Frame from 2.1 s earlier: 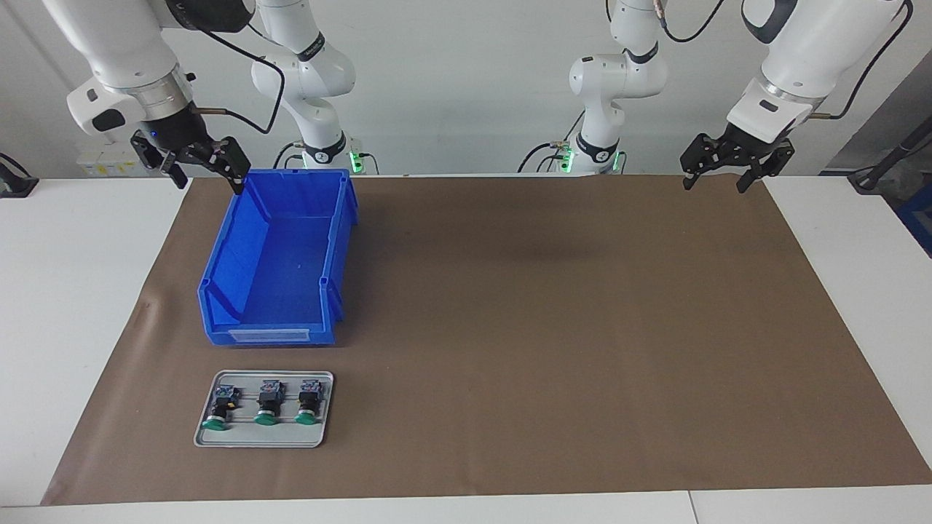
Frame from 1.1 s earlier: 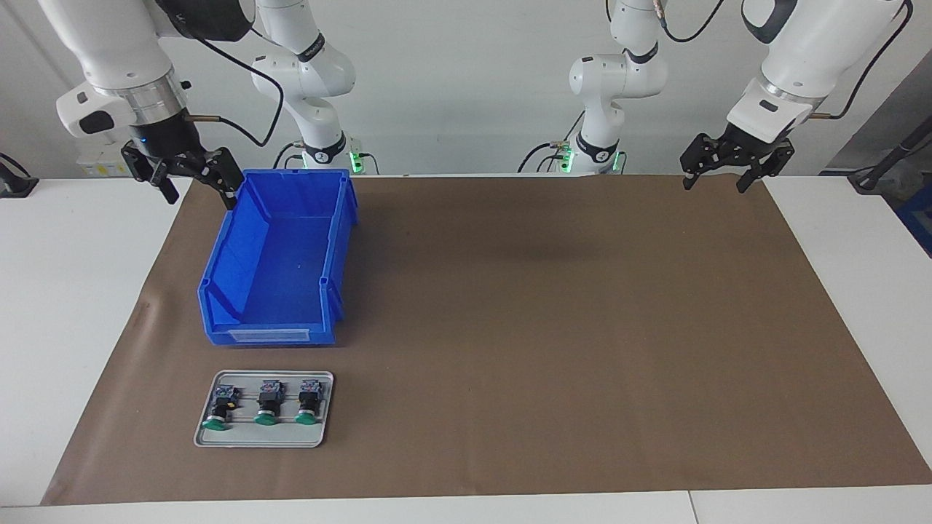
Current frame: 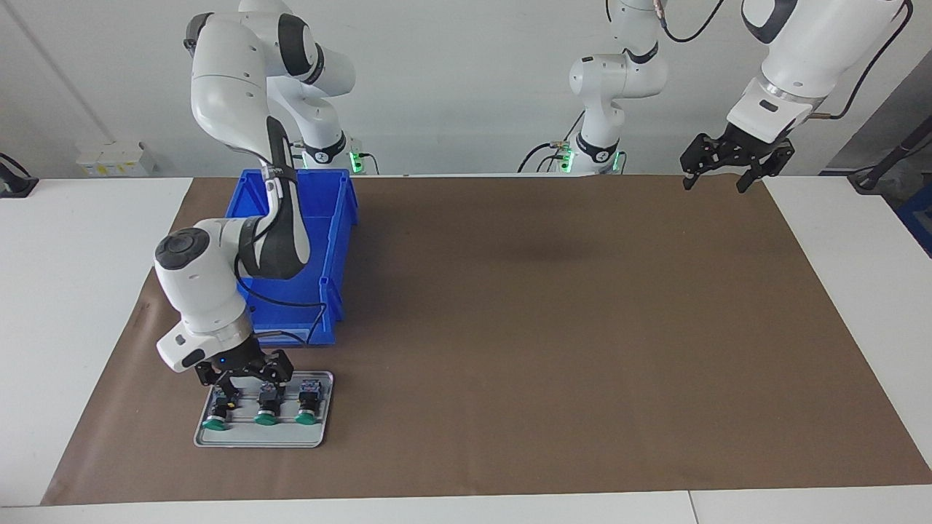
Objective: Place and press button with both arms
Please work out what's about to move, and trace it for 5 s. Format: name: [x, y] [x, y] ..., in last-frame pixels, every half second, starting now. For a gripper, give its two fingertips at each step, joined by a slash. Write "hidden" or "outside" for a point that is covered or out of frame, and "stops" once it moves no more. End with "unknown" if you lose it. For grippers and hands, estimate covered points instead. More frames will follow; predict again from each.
green push button: [269, 402] [269, 402] [260, 390] [246, 372] [270, 347] [396, 313] [492, 302] [524, 300] stops
robot's right gripper: [231, 393]/[279, 391] [241, 403]/[286, 401] [255, 403]/[277, 401] [248, 396]/[269, 396] [266, 332]/[281, 343] [411, 299]/[416, 315] [505, 299]/[508, 313] [531, 298]/[535, 312] [532, 291]/[536, 303] [529, 290]/[536, 311] [492, 287]/[509, 314]

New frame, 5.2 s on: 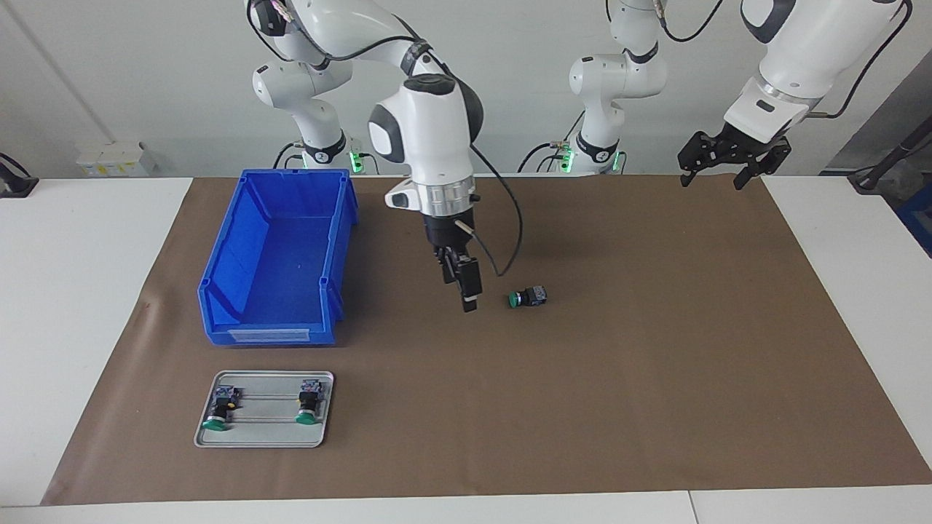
robot's left gripper: [688, 182]/[738, 184] [676, 180]/[727, 184] [645, 185]/[697, 201] [603, 227]/[649, 252] [560, 267]/[591, 300] [533, 281]/[553, 315] [510, 283]/[524, 315] [507, 286]/[518, 316] [511, 299]/[518, 314] [506, 305]/[513, 319] [518, 306]/[526, 322]
robot's right gripper: [447, 284]/[466, 310] [275, 278]/[315, 298] [197, 202]/[248, 211] [185, 172]/[239, 177] [185, 185]/[239, 191] [188, 184]/[241, 190] [192, 183]/[244, 189] [193, 181]/[245, 189] [194, 179]/[245, 187] stops

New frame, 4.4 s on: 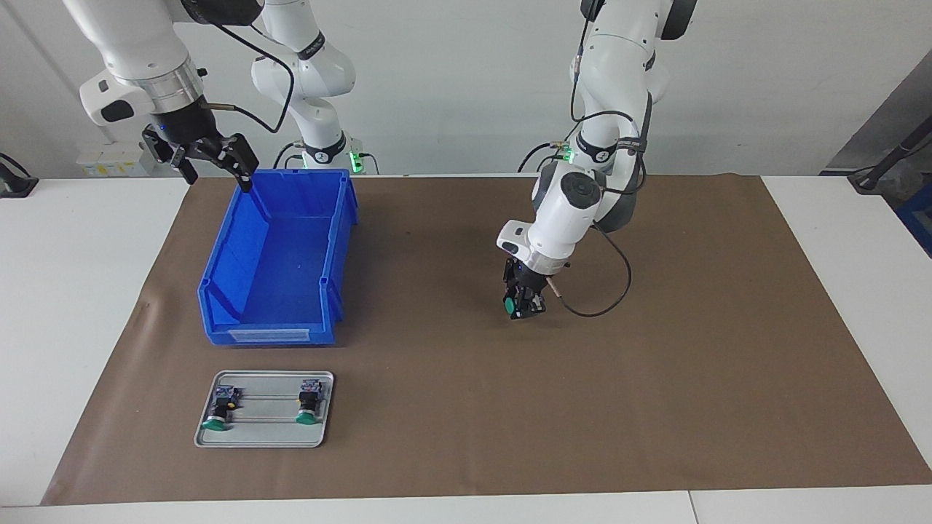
green push button: [521, 303] [533, 305] [540, 303] [537, 293] [548, 276] [545, 257] stops
robot's left gripper: [507, 304]/[514, 318] [517, 307]/[525, 323] [528, 305]/[536, 322] [526, 289]/[534, 305] [539, 271]/[546, 286] [535, 250]/[543, 263] [535, 244]/[542, 257] [534, 243]/[542, 256] [554, 237]/[569, 261] [570, 233]/[581, 257] [598, 231]/[607, 256]

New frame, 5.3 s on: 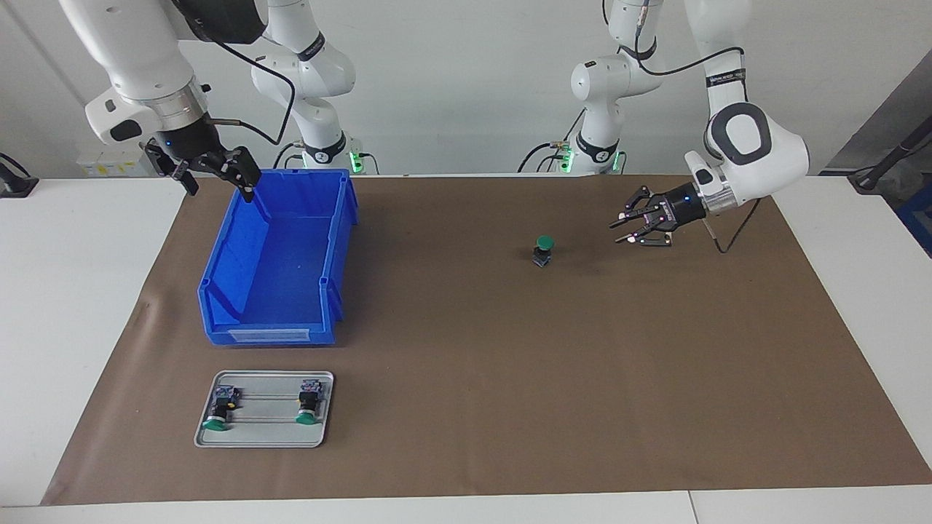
robot's left gripper: [612, 227]/[619, 242] [619, 222]/[619, 222] [604, 216]/[604, 217] [569, 211]/[569, 212] [547, 232]/[548, 232] [547, 244]/[547, 244] [547, 246]/[547, 246] [567, 244]/[586, 248] [625, 223]/[671, 229] [666, 193]/[716, 197] [671, 195]/[722, 198]
robot's right gripper: [196, 191]/[248, 198] [195, 190]/[248, 196] [195, 188]/[247, 195] [195, 188]/[247, 195] [195, 188]/[247, 195] [195, 188]/[247, 195] [195, 188]/[247, 195] [195, 188]/[247, 195] [195, 188]/[247, 195] [262, 188]/[313, 193] [445, 203]/[493, 202]

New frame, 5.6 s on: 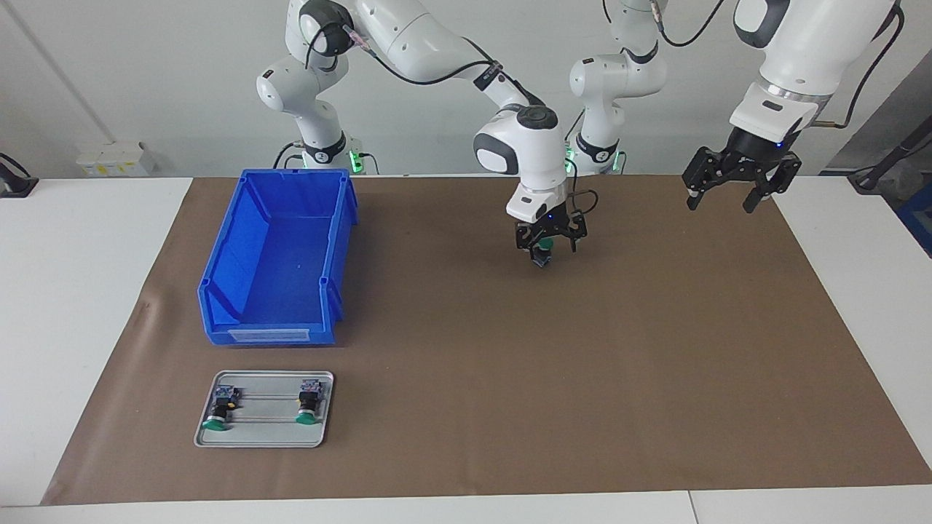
green push button: [543, 250] [543, 250] [542, 251] [513, 261] [485, 271] [416, 297] [302, 342] [266, 346] [269, 300] [276, 280] [281, 282]
robot's left gripper: [695, 206]/[748, 207] [681, 195]/[734, 198] [677, 186]/[728, 189] [675, 181]/[725, 183] [678, 180]/[728, 183] [684, 184]/[735, 186] [693, 193]/[745, 194] stops
robot's right gripper: [534, 258]/[572, 251] [531, 258]/[566, 249] [530, 262]/[560, 253] [536, 265]/[551, 260] [523, 273]/[540, 270] [406, 309]/[427, 308] [278, 358]/[299, 355] [260, 360]/[281, 356] [265, 300]/[285, 297] [269, 284]/[287, 282] [278, 289]/[294, 287]

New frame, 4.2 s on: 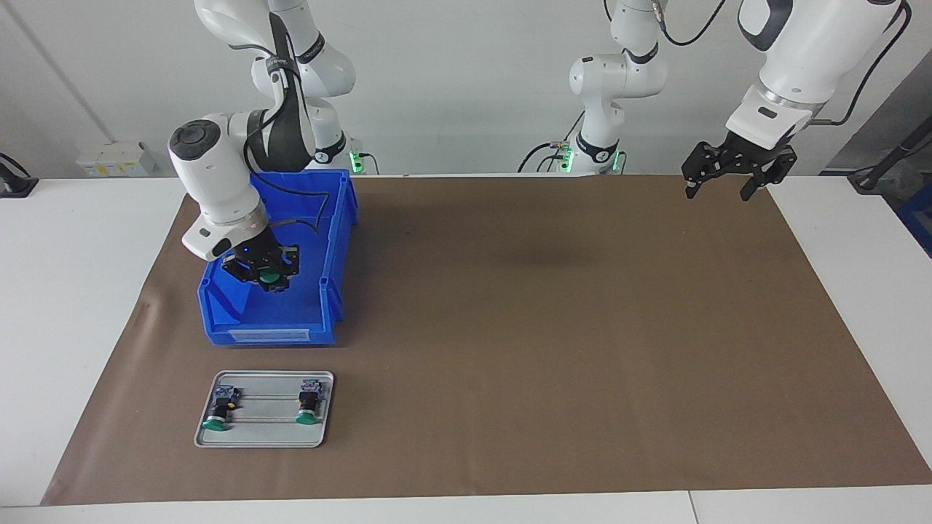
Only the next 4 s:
robot's right gripper: [268, 289]/[287, 286] [273, 287]/[290, 285] [274, 290]/[297, 287] [234, 272]/[281, 267] [186, 218]/[239, 219] [176, 177]/[226, 185] [193, 168]/[244, 174] [185, 175]/[239, 181] [178, 175]/[234, 181]

